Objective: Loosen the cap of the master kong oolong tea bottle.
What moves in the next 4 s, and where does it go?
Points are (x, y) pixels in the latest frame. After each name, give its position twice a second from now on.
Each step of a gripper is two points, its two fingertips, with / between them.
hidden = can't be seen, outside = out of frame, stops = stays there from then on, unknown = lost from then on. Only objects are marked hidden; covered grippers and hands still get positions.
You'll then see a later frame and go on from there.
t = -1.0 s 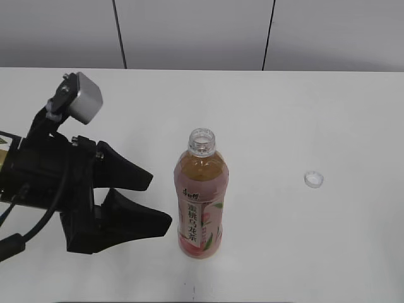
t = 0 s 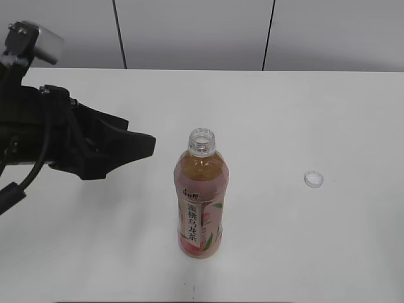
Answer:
robot's left gripper: (132, 126)/(151, 141) (71, 110)/(96, 119) (25, 144)/(54, 149) outside outside stops

